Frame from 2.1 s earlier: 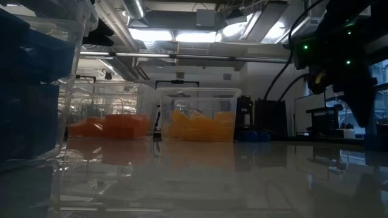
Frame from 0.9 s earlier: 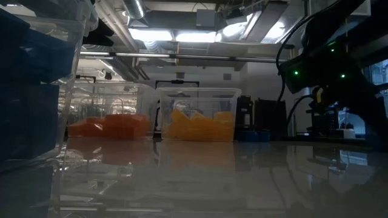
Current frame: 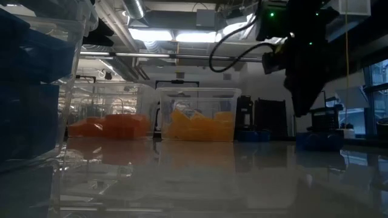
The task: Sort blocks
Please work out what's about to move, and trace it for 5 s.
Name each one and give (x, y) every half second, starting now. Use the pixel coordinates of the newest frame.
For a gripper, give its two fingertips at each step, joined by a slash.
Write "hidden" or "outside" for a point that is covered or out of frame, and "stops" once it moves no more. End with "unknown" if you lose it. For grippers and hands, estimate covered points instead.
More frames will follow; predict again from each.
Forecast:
blue block: (319, 142) (317, 141) (315, 141) (314, 142) (313, 142) (308, 143) (269, 134) (213, 135) (189, 139) stops
robot's left gripper: (114, 44)/(114, 36) (114, 44)/(114, 36) (114, 44)/(114, 36) (114, 44)/(114, 36) (115, 43)/(115, 35) (120, 33)/(119, 24) (120, 33)/(119, 24) (120, 33)/(119, 24) (126, 31)/(124, 20) (177, 56)/(174, 52) (193, 110)/(188, 113)
robot's right gripper: (301, 115)/(296, 116) (318, 133)/(309, 132) (314, 133)/(305, 132) (308, 132)/(299, 132) (320, 141)/(310, 144) (315, 144)/(305, 150) (273, 135)/(268, 139) (217, 93)/(216, 98) (214, 101)/(214, 102) (218, 135)/(218, 136) (213, 133)/(213, 133)

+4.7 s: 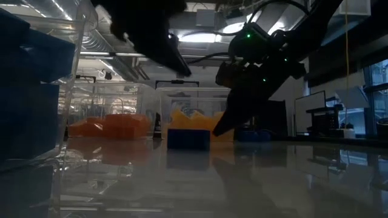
blue block: (189, 139) (189, 139) (190, 139) (192, 139) (196, 129) (201, 101) hidden hidden hidden hidden hidden
robot's left gripper: (189, 74)/(186, 72) (189, 126)/(182, 130) (186, 126)/(179, 132) (193, 131)/(186, 140) (193, 130)/(193, 131) (198, 101)/(197, 101) outside outside outside outside outside
robot's right gripper: (214, 133)/(214, 134) (214, 134)/(214, 134) (214, 134)/(214, 134) (215, 139)/(215, 139) (216, 145)/(216, 145) (218, 114)/(218, 114) (229, 99)/(229, 99) (229, 99)/(229, 99) (229, 99)/(229, 99) (229, 99)/(229, 99) (252, 94)/(253, 94)

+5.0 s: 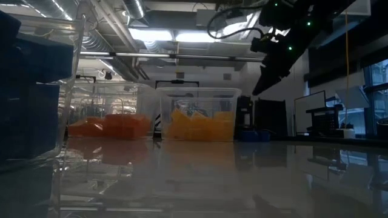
blue block: (247, 136) (247, 136) (247, 136) (244, 136) (241, 137) (241, 137) (240, 137) (230, 138) (224, 141) stops
blue block: (259, 136) (259, 136) (259, 136) (268, 137) (298, 139) (321, 141) stops
robot's left gripper: outside outside outside outside outside outside outside outside (138, 1)/outside (188, 45)/(184, 39) (218, 84)/(216, 79)
robot's right gripper: (252, 94)/(253, 94) (263, 115)/(264, 114) (257, 127)/(258, 127) (251, 134)/(252, 134) (251, 144)/(251, 144) (245, 131)/(246, 130) (238, 130)/(238, 130) (230, 138)/(230, 138) (221, 131)/(221, 131) (215, 99)/(215, 100) (240, 70)/(240, 70)

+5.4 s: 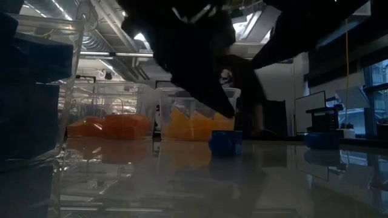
blue block: (226, 143) (222, 143) (218, 143) (214, 143) (207, 142) (206, 142) (206, 142) (206, 142) (205, 142) (201, 141) (199, 141)
robot's left gripper: (230, 115)/(228, 112) (237, 123)/(237, 123) (235, 135)/(233, 136) (232, 142)/(228, 145) (228, 144)/(225, 147) (240, 132)/(237, 134) (219, 107)/(224, 98) (207, 126)/(219, 118) (205, 131)/(218, 126) (204, 151)/(215, 151) (204, 146)/(207, 147)
robot's right gripper: (249, 67)/(248, 67) (253, 72)/(252, 73) (253, 73)/(253, 73) (255, 75)/(254, 75) (255, 75)/(255, 75) (255, 75)/(255, 75) (257, 81)/(257, 81) stops

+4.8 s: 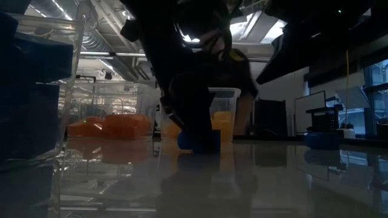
blue block: (322, 141) (322, 141) (322, 141) (322, 141) (322, 141) (322, 141) (323, 141) (307, 126) (267, 87) hidden (41, 5)
robot's left gripper: (205, 148)/(210, 150) (198, 99)/(200, 95) outside outside outside outside outside outside outside (70, 5)/outside (72, 3)/outside
robot's right gripper: (258, 82)/(257, 82) (265, 61)/(264, 61) (281, 57)/(280, 56) (278, 76)/(273, 75) (309, 101)/(297, 99) (324, 125)/(309, 122) (328, 141)/(312, 138) (338, 153)/(326, 152) (302, 126)/(291, 129) outside outside

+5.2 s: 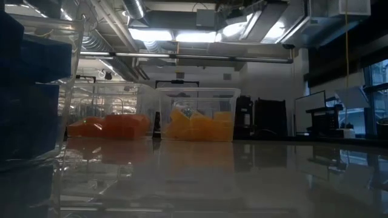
blue block: (41, 5) (36, 9) (31, 14) (25, 18) stops
robot's left gripper: outside outside outside (70, 5)/(68, 3) outside (90, 15)/(89, 14) (97, 46)/(96, 45) stops
robot's right gripper: outside outside outside outside outside (241, 33)/(237, 31) (281, 76)/(280, 71) (296, 103)/(290, 99) (305, 99)/(293, 94) (316, 53)/(302, 50) (328, 29)/(312, 29)

